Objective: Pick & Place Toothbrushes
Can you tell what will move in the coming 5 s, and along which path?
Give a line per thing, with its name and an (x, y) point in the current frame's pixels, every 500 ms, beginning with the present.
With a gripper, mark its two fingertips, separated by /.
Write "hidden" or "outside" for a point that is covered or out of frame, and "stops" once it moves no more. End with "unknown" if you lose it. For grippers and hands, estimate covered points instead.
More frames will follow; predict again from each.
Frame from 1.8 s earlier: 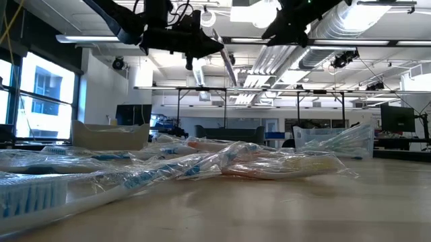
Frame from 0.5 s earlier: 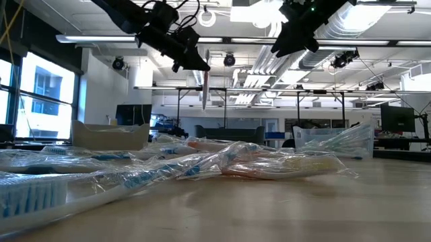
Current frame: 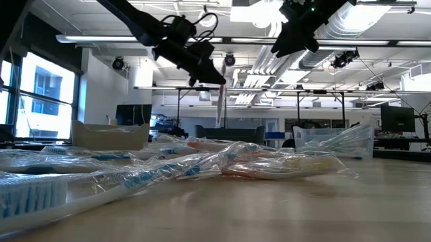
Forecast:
wrapped orange toothbrush: (221, 94) (227, 98) (220, 106) (222, 110) (220, 119) hidden hidden hidden hidden hidden hidden
robot's left gripper: (224, 82)/(224, 82) (232, 86)/(232, 86) (226, 95)/(227, 95) (227, 105)/(227, 105) (226, 106)/(226, 106) (223, 108)/(226, 106) (231, 102)/(232, 101) (239, 95)/(240, 94) (248, 85)/(248, 85) (243, 70)/(243, 70) (237, 63)/(237, 63)

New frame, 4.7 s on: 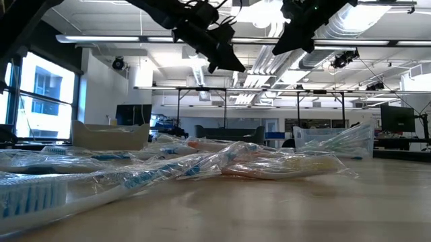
robot's left gripper: (243, 69)/(243, 69) (230, 60)/(230, 60) (206, 49)/(206, 49) (176, 36)/(176, 36) (153, 41)/(153, 41) (134, 47)/(134, 47) (123, 58)/(123, 57) (120, 95)/(120, 92) (133, 118)/(134, 116) (137, 134)/(138, 132) (129, 150)/(130, 150)
robot's right gripper: (273, 53)/(273, 54) (271, 50)/(271, 51) (268, 46)/(269, 47) (267, 48)/(268, 49) (264, 49)/(265, 50) (266, 50)/(266, 51) (265, 50)/(266, 51) (266, 51)/(266, 52) (267, 52)/(267, 53) stops

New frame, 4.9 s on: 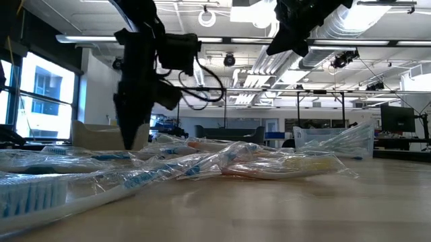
wrapped blue toothbrush: (100, 155) (98, 154) (104, 154) (101, 145) (99, 135) (99, 121) (113, 93) (128, 85) (123, 89) (120, 106) (121, 121)
robot's left gripper: (126, 147)/(127, 147) (129, 154)/(129, 154) (135, 156)/(136, 155) (135, 155)/(135, 155) (115, 149)/(115, 149) (131, 111)/(131, 111) (136, 81)/(136, 81) (148, 71)/(148, 71) (135, 77)/(135, 77) (133, 96)/(133, 96) (130, 115)/(130, 115)

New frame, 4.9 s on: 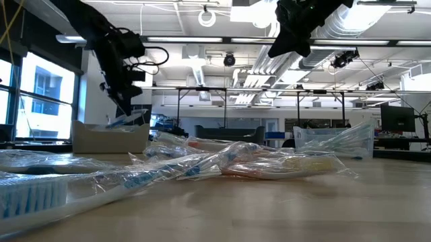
robot's left gripper: (129, 114)/(129, 114) (129, 115)/(129, 115) (125, 115)/(129, 117) (133, 101)/(136, 102) (144, 83)/(146, 83) (162, 73)/(162, 73) (168, 60)/(168, 60) (161, 56)/(161, 56) (167, 50)/(167, 50) (181, 46)/(181, 46) (183, 46)/(183, 46)
robot's right gripper: (269, 55)/(269, 56) (269, 55)/(269, 56) (269, 55)/(269, 56) (269, 55)/(269, 56) (269, 55)/(269, 56) (269, 55)/(269, 56) (269, 55)/(269, 56) (269, 55)/(269, 56) (268, 55)/(269, 56) (265, 44)/(265, 46) (264, 36)/(264, 38)

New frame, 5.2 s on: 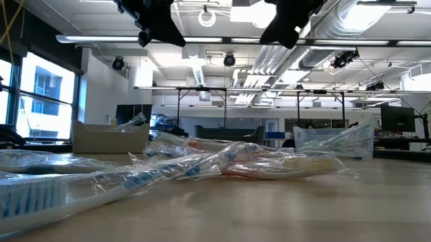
wrapped orange toothbrush: (234, 148) (234, 148) (234, 148) (234, 148) (234, 148) (241, 145) (248, 138) (243, 84) (241, 58) (232, 53) (226, 63)
robot's left gripper: (184, 45)/(184, 45) (184, 45)/(184, 45) (184, 46)/(184, 46) (184, 46)/(184, 46) (184, 46)/(184, 46) (184, 46)/(184, 46) (184, 46)/(184, 46) (184, 45)/(184, 45) (185, 45)/(185, 45) (182, 52)/(182, 52) (174, 62)/(174, 62)
robot's right gripper: (262, 42)/(261, 44) (260, 75)/(257, 78) (274, 127)/(266, 129) (272, 153)/(263, 152) (268, 154)/(263, 153) (267, 154)/(267, 153) (273, 141)/(273, 141) (261, 89)/(261, 89) (254, 66)/(254, 66) (242, 63)/(242, 63) (235, 76)/(235, 76)

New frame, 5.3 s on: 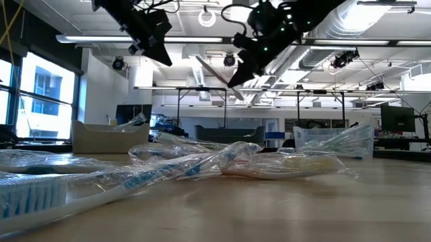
wrapped orange toothbrush: (220, 78) (215, 100) (222, 114) (228, 128) (232, 136) stops
robot's left gripper: (170, 65)/(170, 65) (169, 66)/(169, 66) (169, 66)/(169, 66) (169, 66)/(169, 66) (169, 66)/(169, 66) (169, 66)/(169, 66) (169, 66)/(169, 66) (169, 66)/(169, 66) (169, 66)/(169, 66) (171, 65)/(171, 65) (179, 58)/(179, 58)
robot's right gripper: (229, 86)/(229, 86) (227, 107)/(227, 107) (237, 118)/(237, 118) (240, 133)/(240, 133) (242, 133)/(244, 132) (239, 120)/(241, 119) (258, 104)/(259, 104) (271, 107)/(272, 108) (272, 107)/(272, 108) (271, 104)/(271, 106) (262, 98)/(261, 101)

